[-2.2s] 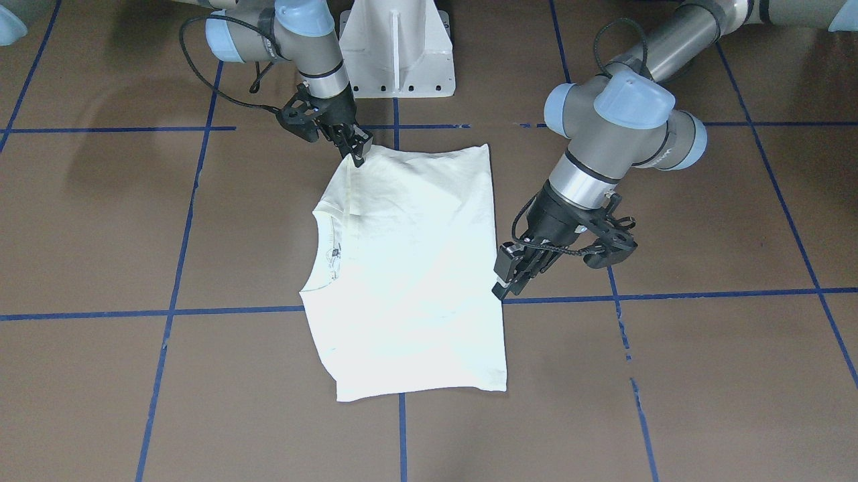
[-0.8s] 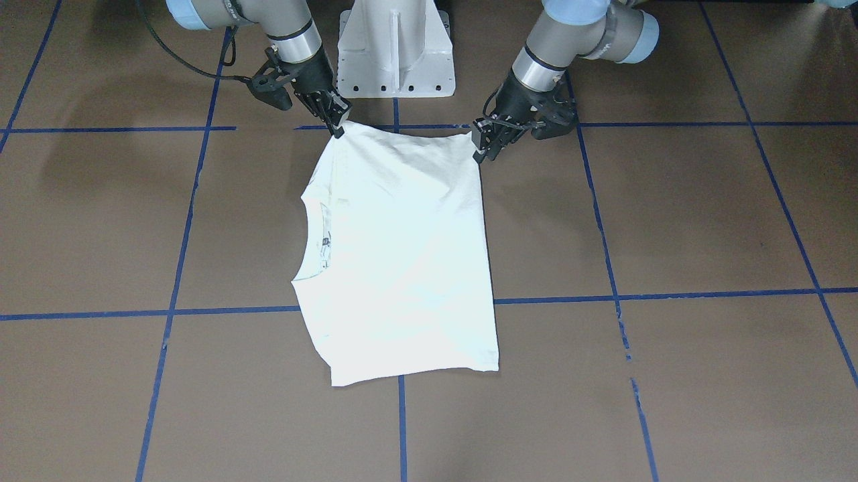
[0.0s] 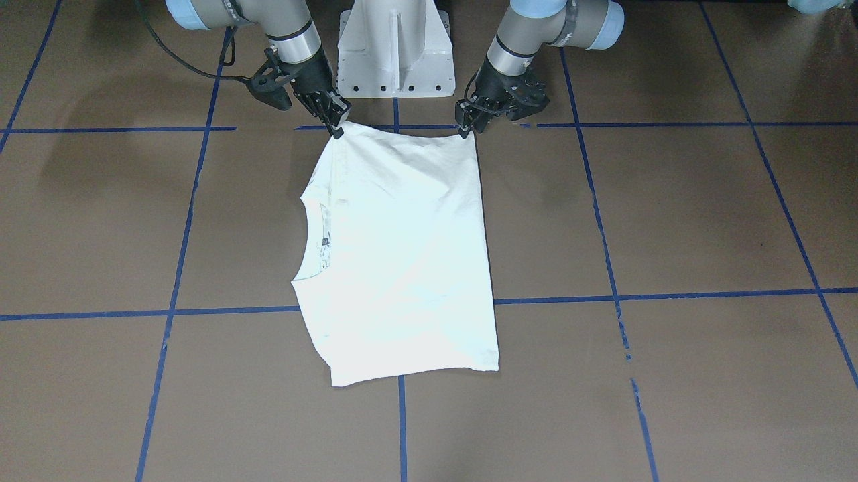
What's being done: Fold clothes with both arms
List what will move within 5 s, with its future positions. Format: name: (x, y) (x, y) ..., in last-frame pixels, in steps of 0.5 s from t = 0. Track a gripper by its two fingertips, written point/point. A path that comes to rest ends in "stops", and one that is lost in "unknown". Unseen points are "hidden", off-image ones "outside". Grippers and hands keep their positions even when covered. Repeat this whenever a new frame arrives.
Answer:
white T-shirt: (399, 254) (399, 254) (399, 254) (399, 254) (396, 237) (393, 219) (390, 214) (390, 245) (393, 260) (394, 270) (394, 274)
robot's left gripper: (477, 132)/(462, 137) (475, 130)/(461, 134) (476, 132)/(463, 137) (472, 135)/(465, 137) (468, 132)/(468, 132) (465, 93)/(464, 93) (465, 98)/(464, 98) (470, 158)/(470, 158) (474, 237)/(474, 237) (482, 278)/(480, 279) (497, 291)/(479, 291)
robot's right gripper: (339, 137)/(338, 136) (339, 137)/(338, 136) (338, 137)/(337, 136) (338, 137)/(337, 136) (339, 136)/(338, 135) (331, 108)/(330, 107) (319, 122)/(317, 122) (318, 197)/(316, 196) (328, 263)/(326, 262) (332, 291)/(330, 290) (327, 297)/(325, 296)

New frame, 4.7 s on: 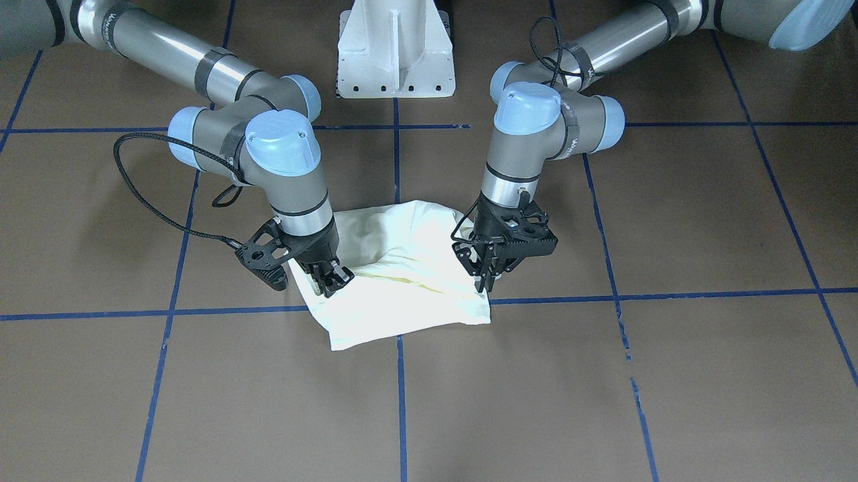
robot's left gripper: (483, 288)/(480, 289) (511, 280)/(491, 280) (496, 258)/(496, 257) (464, 242)/(464, 242) (453, 202)/(453, 202) (463, 173)/(463, 173) (446, 197)/(446, 197) (427, 213)/(427, 213) (458, 221)/(457, 221) (477, 212)/(477, 212) (508, 222)/(508, 222)
robot's right gripper: (330, 294)/(329, 293) (326, 298)/(324, 297) (325, 297)/(323, 296) (326, 297)/(324, 296) (326, 297)/(324, 296) (325, 298)/(323, 297) (314, 315)/(292, 302) (293, 319)/(251, 293) (291, 314)/(249, 289) (308, 306)/(266, 283) (351, 280)/(319, 264)

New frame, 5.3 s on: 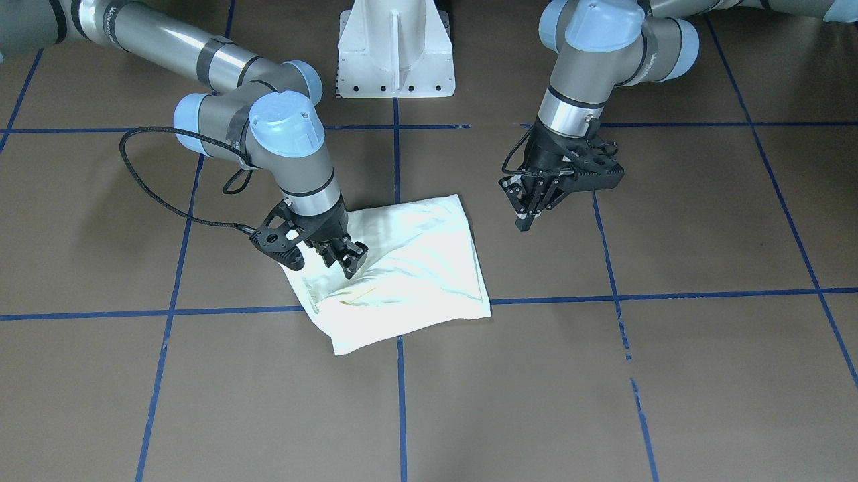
white T-shirt: (387, 272) (387, 272) (387, 272) (387, 272) (385, 275) (379, 282) (374, 287) (368, 292) stops
robot's right gripper: (351, 276)/(332, 265) (334, 295)/(319, 279) (338, 309)/(319, 283) (346, 311)/(330, 289) (338, 305)/(336, 303) (334, 326)/(332, 325) (310, 354)/(297, 342) (334, 310)/(296, 282) (334, 289)/(318, 279) (327, 330)/(327, 330) (290, 403)/(290, 403)

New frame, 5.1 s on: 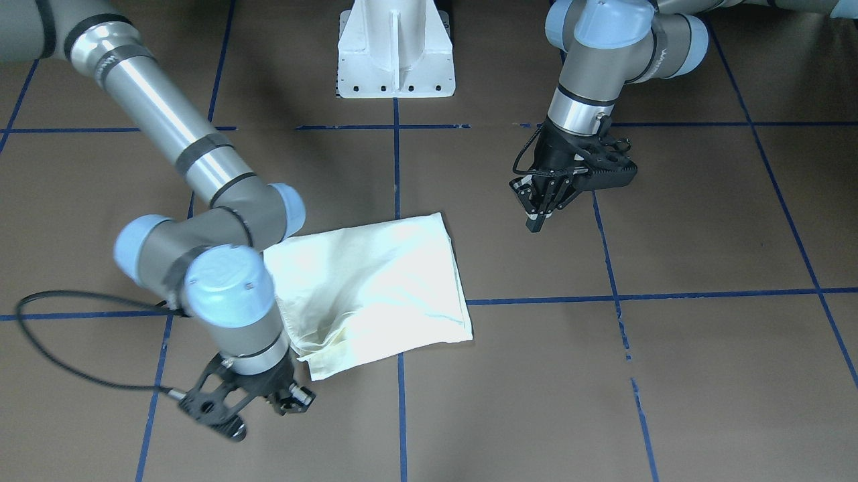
robot's left gripper: (531, 231)/(531, 231) (469, 256)/(469, 256) (389, 287)/(389, 287) (382, 296)/(381, 296) (383, 307)/(383, 307) (419, 363)/(419, 363) (479, 368)/(479, 368) (664, 329)/(664, 329) outside outside outside
robot's right gripper: (283, 409)/(283, 409) (188, 400)/(188, 400) (110, 371)/(110, 371) (110, 365)/(110, 365) (122, 362)/(122, 362) (135, 355)/(135, 355) (95, 362)/(95, 362) outside outside outside outside

